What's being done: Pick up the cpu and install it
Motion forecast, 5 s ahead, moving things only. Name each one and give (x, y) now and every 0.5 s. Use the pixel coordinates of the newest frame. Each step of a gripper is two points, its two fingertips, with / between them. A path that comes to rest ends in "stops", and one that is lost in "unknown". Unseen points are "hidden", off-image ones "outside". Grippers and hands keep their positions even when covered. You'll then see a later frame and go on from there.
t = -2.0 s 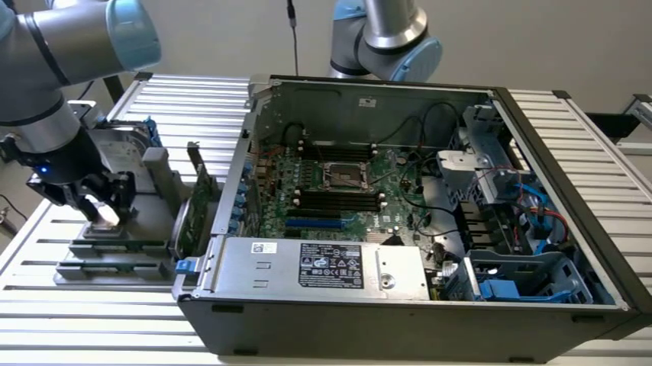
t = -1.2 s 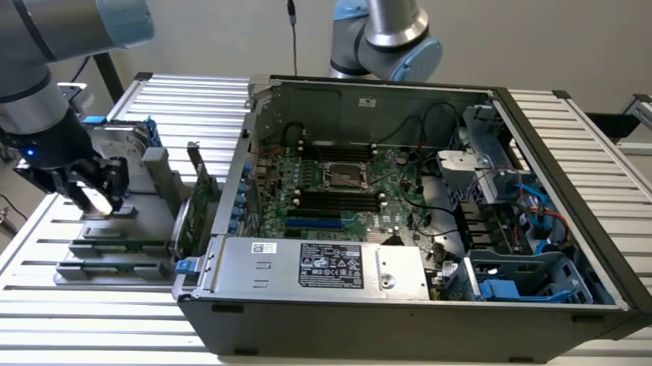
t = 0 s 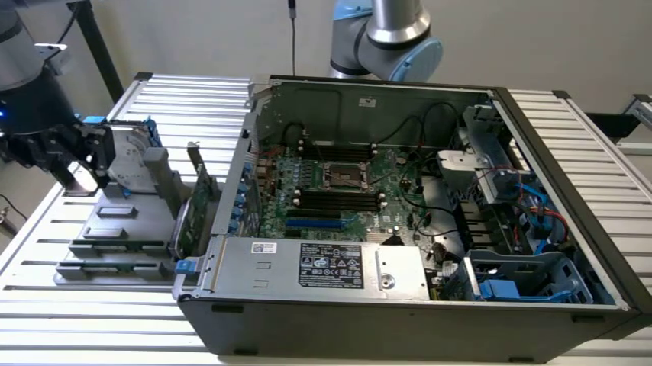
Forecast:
silver square CPU: (84, 183) (79, 172) (80, 162) (84, 149) (90, 136) (105, 130) (122, 127) (140, 125) (159, 124) (178, 124) (196, 123)
gripper: (104, 184)/(72, 184) (100, 173)/(68, 173) (102, 162)/(68, 162) (106, 150)/(70, 149) (113, 137)/(77, 136) (128, 131)/(91, 130) (145, 128)/(108, 127) (163, 125)/(126, 124) (181, 125)/(144, 124) (200, 124)/(163, 123) (219, 123)/(182, 122)

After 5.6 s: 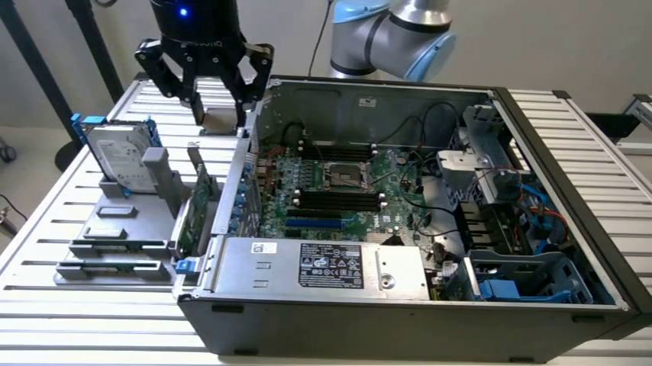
silver square CPU: (219, 122) (238, 124) (257, 125) (275, 127) (294, 129) (311, 131) (325, 131) (336, 130) (339, 127) (342, 125) (345, 123)
gripper: (240, 123)/(205, 122) (258, 123)/(223, 122) (276, 124)/(241, 123) (294, 126)/(259, 125) (311, 130)/(277, 129) (328, 133)/(295, 132) (342, 132)/(310, 132) (352, 131)/(322, 130) (359, 128)/(329, 128) (360, 124)/(332, 124) (359, 122)/(332, 121)

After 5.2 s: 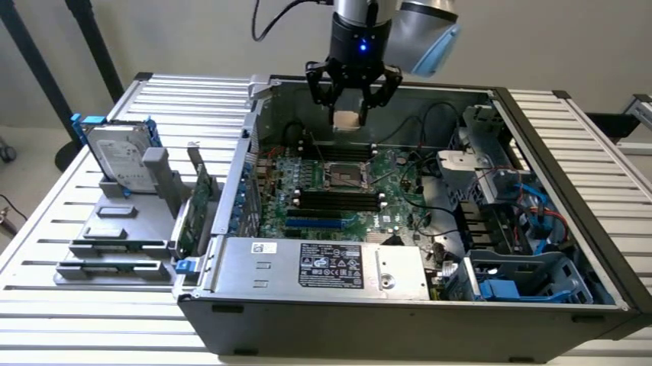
silver square CPU: (346, 122) (347, 127) (348, 133) (348, 138) (349, 143) stops
gripper: (359, 123)/(332, 122) (360, 127)/(333, 126) (360, 132)/(334, 131) (361, 137)/(335, 137) (361, 144)/(336, 144) stops

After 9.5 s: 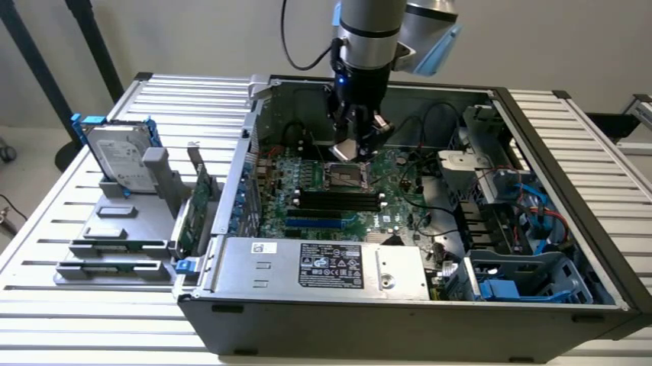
gripper: (358, 159)/(342, 144) (356, 160)/(341, 144) (354, 161)/(341, 144) (353, 162)/(342, 145) (352, 163)/(343, 145) (351, 164)/(344, 146) (350, 165)/(346, 147) (349, 167)/(347, 149) (349, 170)/(348, 152) stops

